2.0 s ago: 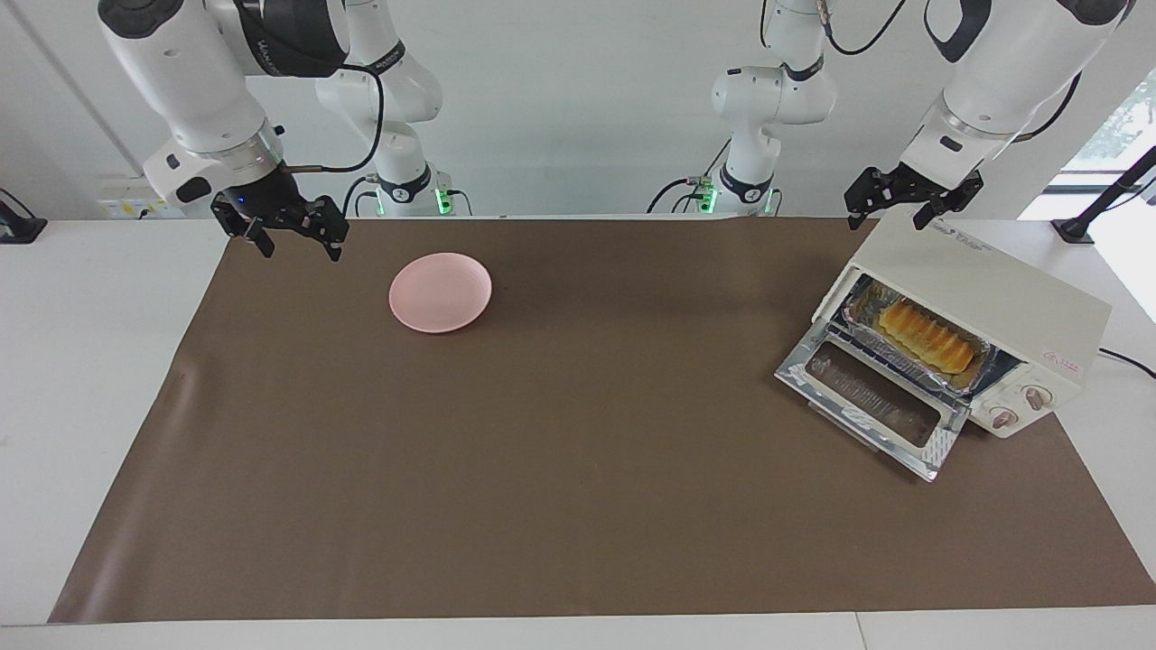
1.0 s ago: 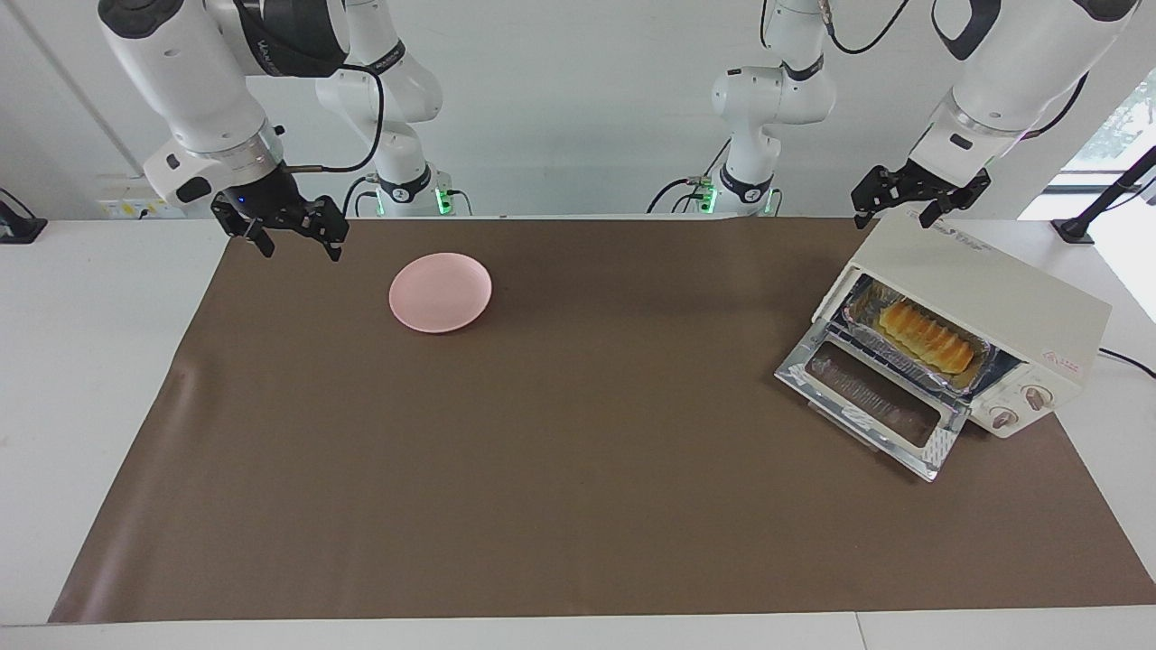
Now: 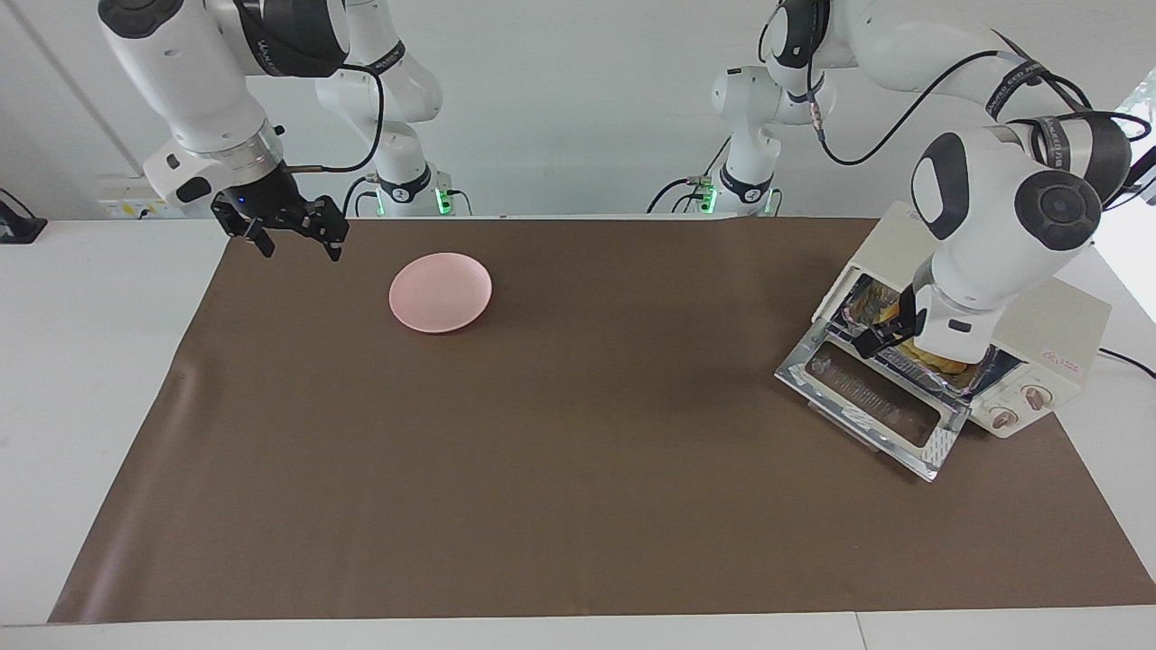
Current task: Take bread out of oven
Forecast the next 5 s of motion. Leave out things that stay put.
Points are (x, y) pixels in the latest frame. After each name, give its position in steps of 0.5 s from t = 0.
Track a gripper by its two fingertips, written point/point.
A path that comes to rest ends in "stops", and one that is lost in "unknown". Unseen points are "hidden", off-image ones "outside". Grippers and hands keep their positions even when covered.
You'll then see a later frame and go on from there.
ridged yellow bread: (925, 336) (925, 336) (925, 336) (925, 336) (925, 336) (925, 342) (902, 367) (814, 385) (699, 377) (652, 365) (617, 360)
foil tray: (918, 334) (918, 334) (918, 334) (918, 334) (918, 334) (918, 339) (892, 361) (805, 373) (696, 367) (651, 351) (612, 347)
robot's left gripper: (868, 353)/(920, 328) (885, 376)/(925, 340) (877, 381)/(915, 347) (873, 378)/(909, 344) (873, 377)/(900, 352) (885, 368)/(888, 365) (873, 383)/(873, 382) (734, 403)/(735, 402) (637, 380)/(638, 380) (601, 362)/(602, 362) (572, 348)/(573, 348)

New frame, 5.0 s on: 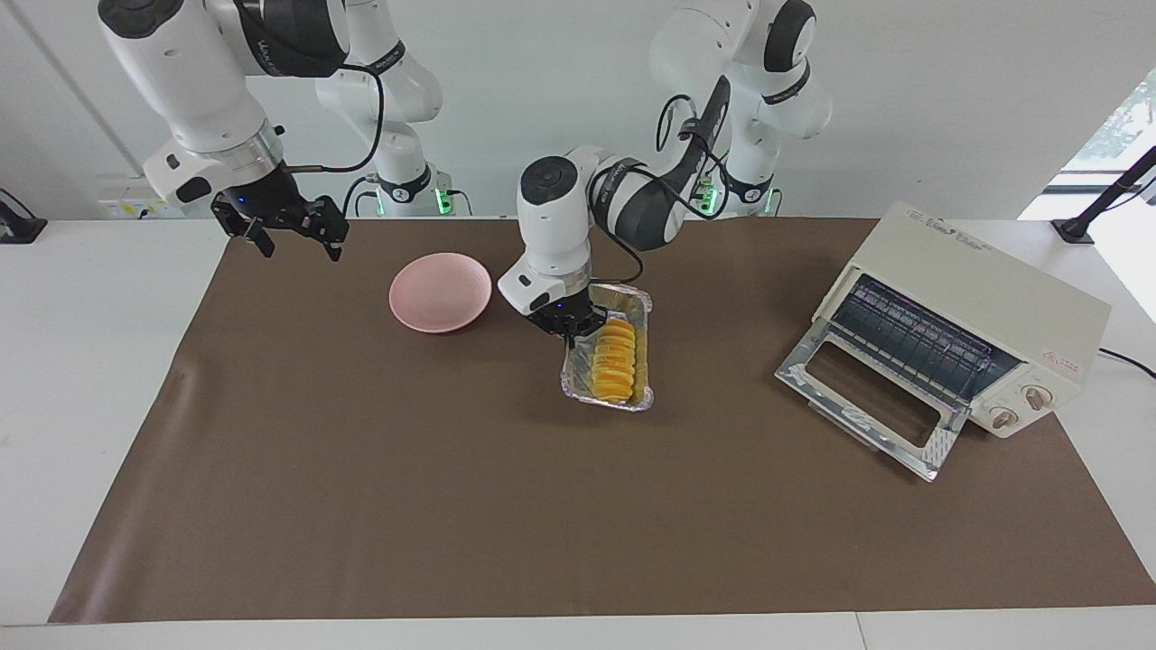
robot's left gripper: (568, 345)/(569, 345) (560, 343)/(561, 343) (561, 355)/(562, 355) (546, 360)/(573, 357) (632, 351)/(691, 347) (795, 294)/(861, 297) (842, 228)/(906, 230) (853, 230)/(914, 232) (844, 226)/(904, 229) (834, 235)/(892, 238) (832, 238)/(890, 240)
robot's right gripper: (273, 252)/(335, 256) (273, 252)/(335, 256) (273, 252)/(335, 256) (273, 252)/(335, 256) (273, 252)/(335, 256) (274, 252)/(336, 255) (382, 273)/(443, 268) (484, 320)/(537, 316) (522, 339)/(571, 338) (535, 345)/(573, 347) (544, 351)/(560, 353)

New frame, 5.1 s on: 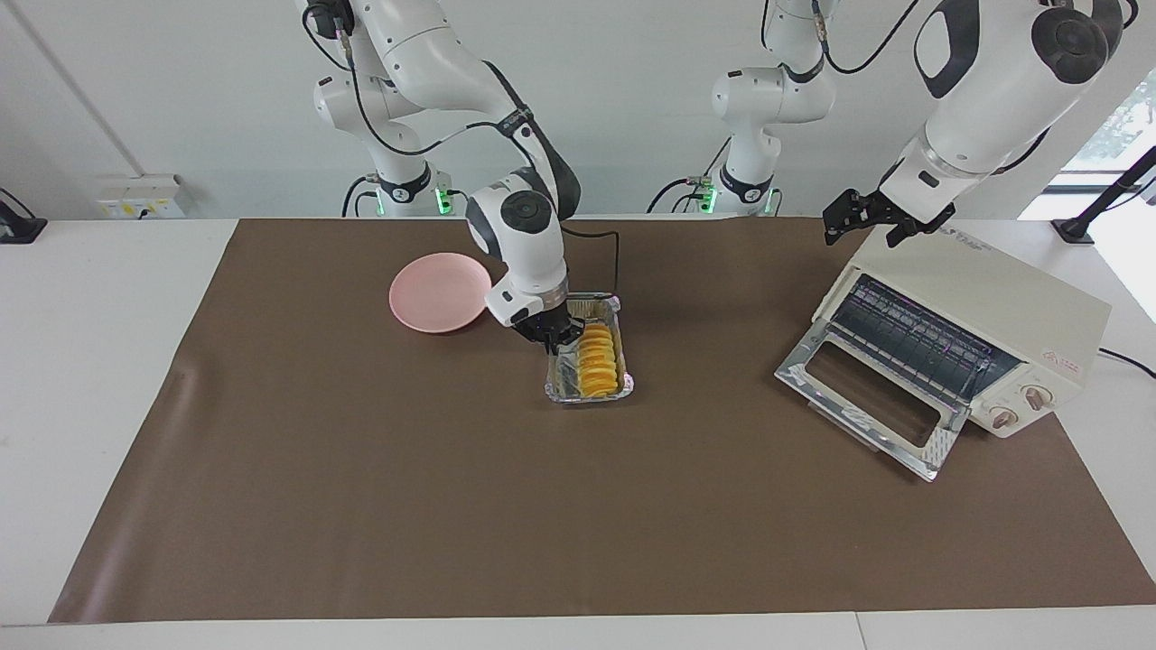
ridged yellow bread: (598, 359) (546, 389) (448, 406) (445, 405) (439, 408) (439, 408) (439, 408) (438, 408) (434, 396) (429, 340) (435, 290)
foil tray: (589, 348) (537, 375) (433, 392) (430, 391) (423, 394) stops
robot's right gripper: (549, 352)/(556, 353) (506, 366)/(507, 366) (406, 387)/(407, 387) (402, 390)/(403, 390) (383, 391)/(409, 388) (403, 384)/(452, 380) (401, 394)/(447, 392) (418, 398)/(445, 397) (430, 397)/(436, 396) (420, 321)/(424, 321) (431, 270)/(435, 270)

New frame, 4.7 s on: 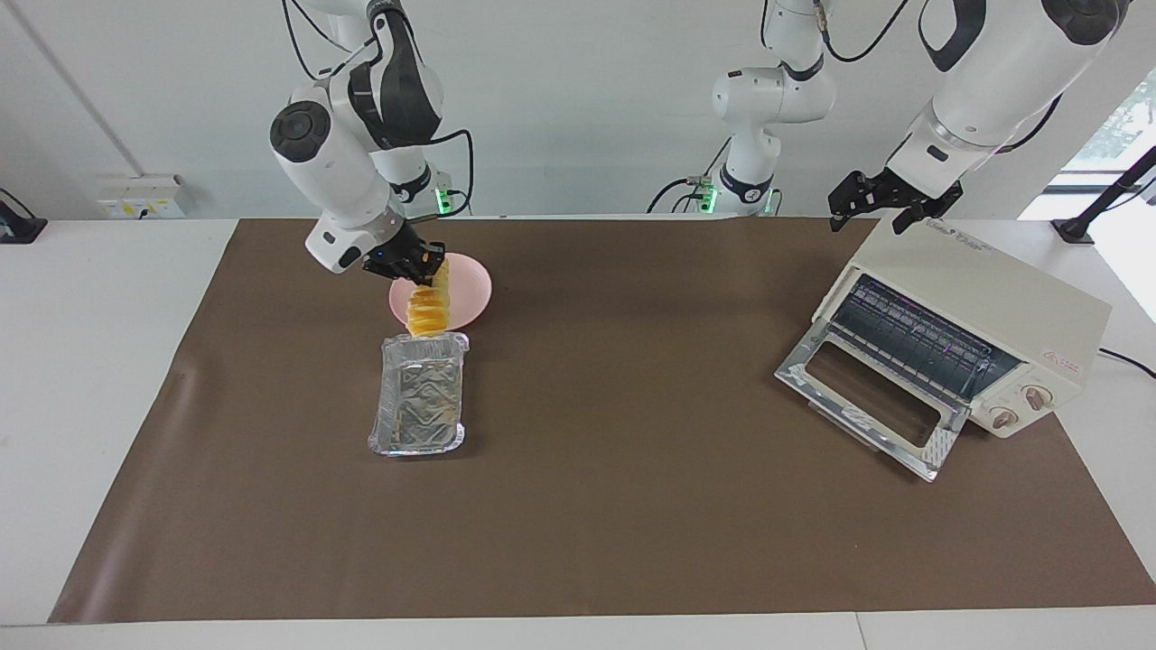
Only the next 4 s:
robot's right gripper: (424, 283)/(428, 283) (435, 272)/(438, 271) (439, 278)/(445, 278) (414, 272)/(452, 268) (339, 236)/(397, 235) (293, 243)/(358, 244) (275, 243)/(340, 245) stops

